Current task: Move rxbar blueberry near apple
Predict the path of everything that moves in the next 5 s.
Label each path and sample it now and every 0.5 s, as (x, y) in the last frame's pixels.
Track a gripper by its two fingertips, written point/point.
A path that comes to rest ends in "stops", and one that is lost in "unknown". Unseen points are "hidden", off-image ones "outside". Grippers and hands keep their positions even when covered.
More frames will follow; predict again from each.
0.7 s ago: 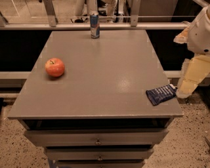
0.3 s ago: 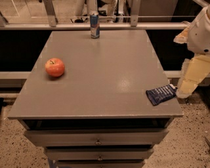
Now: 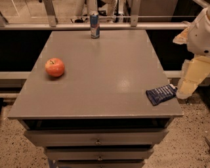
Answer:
dark blue rxbar blueberry bar: (163, 94) (163, 94) (163, 94) (163, 94) (163, 94) (163, 94) (163, 94) (161, 93) (157, 87) (152, 80) (143, 74)
robot gripper with yellow fingers: (181, 97)/(174, 41) (181, 104)/(168, 51) (181, 107)/(166, 57) (180, 107)/(166, 61) (179, 108)/(165, 66) (177, 107)/(165, 69) (173, 103)/(166, 78) (169, 97)/(165, 83) (165, 92)/(162, 79) (159, 85)/(158, 72) (149, 79)/(149, 67)

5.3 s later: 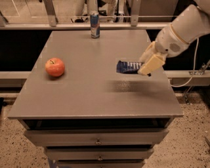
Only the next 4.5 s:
dark blue rxbar blueberry bar: (134, 68) (115, 66) (100, 66) (93, 67) (85, 68) (85, 70) (85, 72) stops
robot gripper with yellow fingers: (140, 73)/(139, 62) (121, 70)/(121, 60) (106, 70)/(107, 61) (99, 71)/(100, 62) (91, 72)/(92, 63) (90, 72)/(92, 60) (88, 73)/(91, 57) (90, 74)/(94, 53) (97, 77)/(102, 48) (113, 78)/(117, 48)

